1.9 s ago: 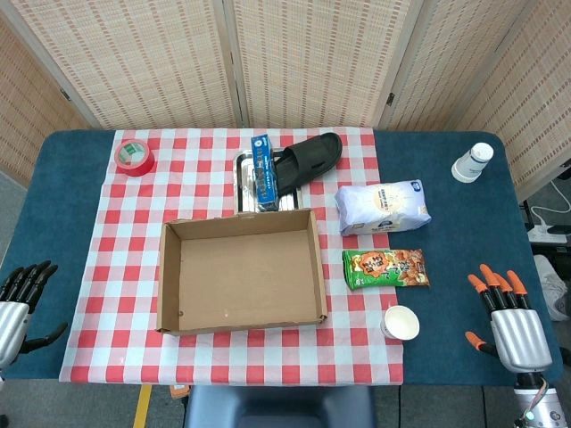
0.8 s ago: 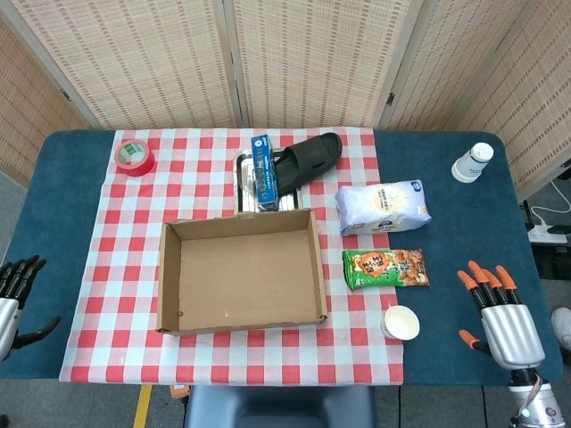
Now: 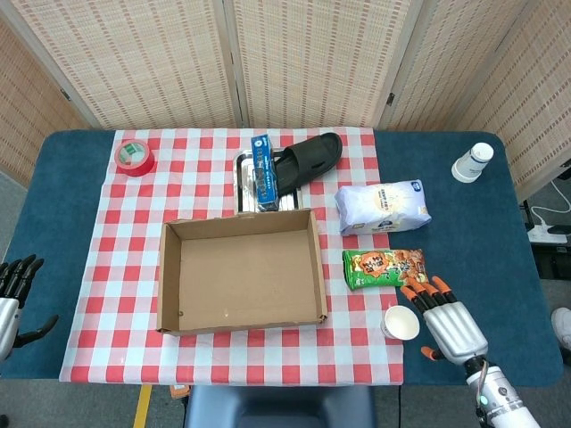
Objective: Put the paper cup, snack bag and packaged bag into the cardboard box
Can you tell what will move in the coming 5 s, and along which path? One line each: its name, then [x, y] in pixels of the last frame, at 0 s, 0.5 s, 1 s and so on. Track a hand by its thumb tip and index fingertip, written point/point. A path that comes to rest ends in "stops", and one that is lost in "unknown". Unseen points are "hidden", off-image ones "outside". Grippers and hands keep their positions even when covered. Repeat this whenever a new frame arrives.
white paper cup: [400, 323] [400, 323] [400, 321] [399, 322] [400, 311] [358, 277] [281, 263] [236, 273] [219, 301] [217, 307] [217, 307]
right robot hand: [422, 349]/[401, 288] [408, 344]/[390, 292] [399, 340]/[385, 296] [399, 339]/[385, 302] [399, 328]/[389, 292] [360, 295]/[346, 258] [285, 280]/[266, 245] [266, 277]/[235, 224] [334, 274]/[305, 213] [398, 283]/[382, 230] [411, 289]/[399, 240]

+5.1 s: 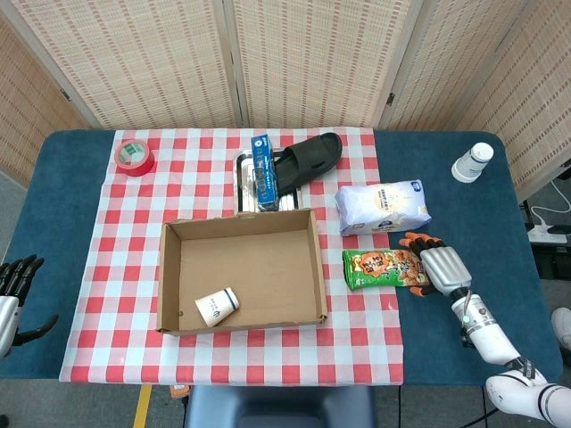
white paper cup: [217, 307] [217, 307] [217, 307] [217, 307] [217, 307] [217, 307] [217, 307] [207, 314] stops
green snack bag: [385, 268] [385, 268] [386, 269] [389, 269] [373, 257] [310, 234] [252, 259] [255, 284] stops
right robot hand: [411, 290]/[400, 242] [399, 287]/[389, 241] [391, 286]/[385, 246] [392, 282]/[388, 249] [384, 271]/[374, 241] [327, 252]/[313, 218] [264, 269]/[247, 238] [285, 257]/[255, 198] [385, 239]/[363, 181] [410, 230]/[393, 173] [399, 226]/[383, 173]

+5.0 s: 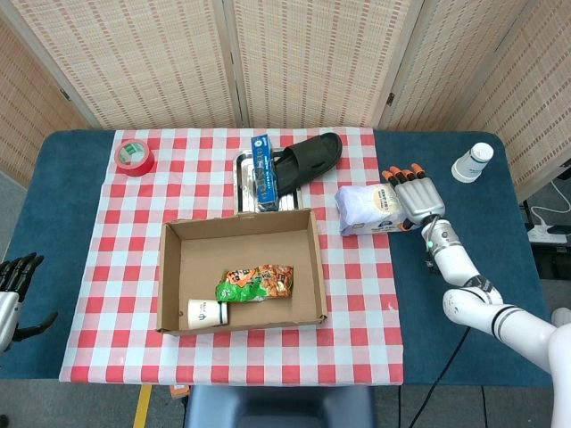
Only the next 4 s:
pale lavender tissue pack: [383, 208] [381, 208] [378, 207] [368, 193] [302, 213] [235, 260] [237, 270] [237, 253] [237, 253]
left robot hand: [57, 313]/[43, 257] [55, 312]/[41, 256] [54, 312]/[40, 256] [55, 313]/[41, 257] [55, 314]/[41, 258] [51, 313]/[36, 257] stops
right robot hand: [399, 226]/[383, 173] [392, 229]/[381, 182] [387, 227]/[378, 185] [383, 212]/[372, 171] [326, 232]/[307, 183] [267, 271]/[236, 228] [269, 280]/[233, 238] [286, 267]/[248, 213] [363, 243]/[343, 181]

